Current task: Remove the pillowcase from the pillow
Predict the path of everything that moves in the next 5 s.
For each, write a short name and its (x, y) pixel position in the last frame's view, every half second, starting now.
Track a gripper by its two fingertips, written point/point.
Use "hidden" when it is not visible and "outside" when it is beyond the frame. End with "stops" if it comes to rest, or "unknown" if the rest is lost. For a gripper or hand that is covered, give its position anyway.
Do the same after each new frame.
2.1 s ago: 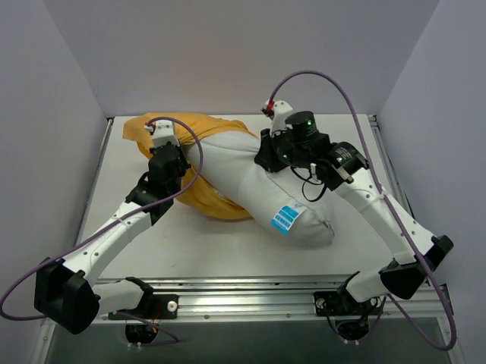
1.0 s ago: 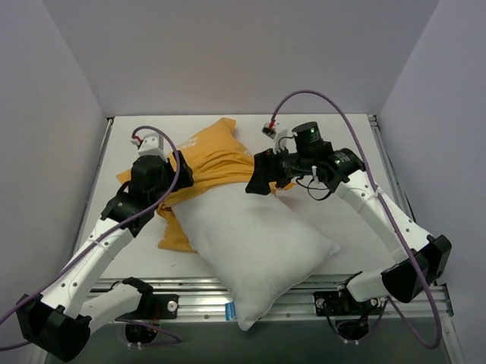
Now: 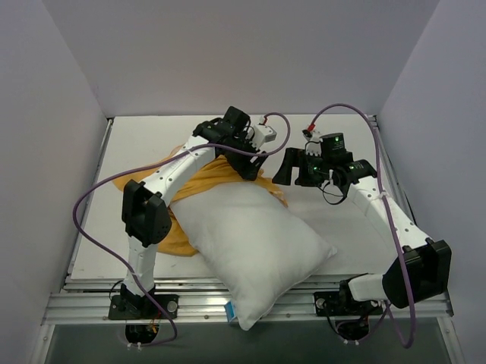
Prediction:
white pillow: (239, 229) (241, 225) (240, 220) (257, 209) (278, 193) (285, 191) (272, 207) (269, 210) (272, 210) (275, 205) (276, 204)
orange pillowcase: (194, 191) (188, 189) (178, 188) (185, 192) (191, 188) (194, 196) (186, 199) (185, 196) (191, 192) (195, 183) (195, 180)
robot's left gripper: (244, 165)/(256, 179) (246, 167)/(246, 167) (235, 152)/(235, 152) (200, 130)/(200, 130) (188, 126)/(188, 126) (187, 138)/(188, 138) (170, 131)/(189, 128) (167, 169)/(193, 168) (163, 206)/(188, 202) (172, 209)/(196, 207) (182, 199)/(205, 198)
robot's right gripper: (273, 180)/(293, 182) (252, 189)/(270, 189) (242, 194)/(242, 194) (248, 176)/(248, 176) (279, 163)/(279, 163) (283, 151)/(283, 151) (277, 179)/(281, 179) (242, 181)/(268, 171) (218, 216)/(237, 194) (231, 192)/(231, 192) (229, 191)/(229, 191)

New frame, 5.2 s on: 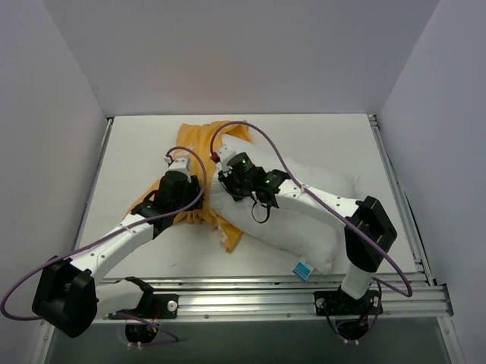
white pillow: (276, 204) (257, 210) (245, 214) (247, 214) (256, 209) (265, 197) (275, 176) (296, 160) (308, 151) (313, 138) (295, 152)
orange pillowcase: (194, 180) (186, 177) (180, 173) (184, 168) (194, 162) (190, 167) (189, 183) (200, 191) (195, 188) (182, 172) (178, 170)
robot's left gripper: (190, 197)/(202, 196) (176, 178)/(176, 178) (148, 172)/(148, 172) (172, 171)/(172, 171) (177, 177)/(177, 177) (174, 184)/(174, 184) (170, 173)/(170, 173) (152, 178)/(152, 178) (145, 176)/(145, 176) (129, 126)/(129, 126) (156, 177)/(157, 177)
robot's right gripper: (228, 191)/(228, 191) (247, 180)/(247, 180) (283, 164)/(283, 164) (210, 215)/(229, 191) (199, 231)/(212, 207) (232, 197)/(232, 197) (244, 177)/(244, 177) (297, 155)/(297, 155) (301, 136)/(301, 136) (323, 81)/(323, 81) (301, 133)/(302, 133)

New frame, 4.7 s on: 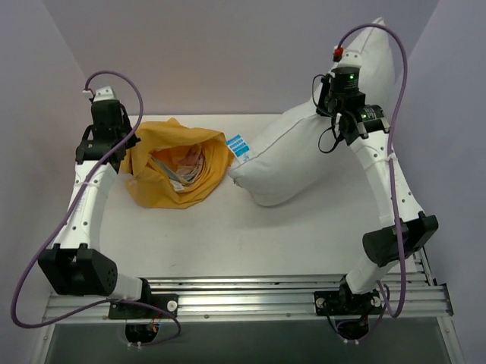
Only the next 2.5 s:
white pillow: (316, 133) (277, 168) (300, 172) (317, 196) (327, 205) (334, 212)
orange pillowcase: (175, 164) (180, 176) stops
robot's left gripper: (129, 137)/(129, 137) (163, 204)/(168, 202) (138, 196)/(159, 189) (121, 197)/(150, 188) (93, 200)/(124, 188) (45, 218)/(80, 202)
robot's right gripper: (321, 101)/(321, 101) (290, 133)/(294, 134) (322, 148)/(333, 154) (339, 164)/(364, 178) (377, 156)/(407, 175) (445, 178)/(482, 201)

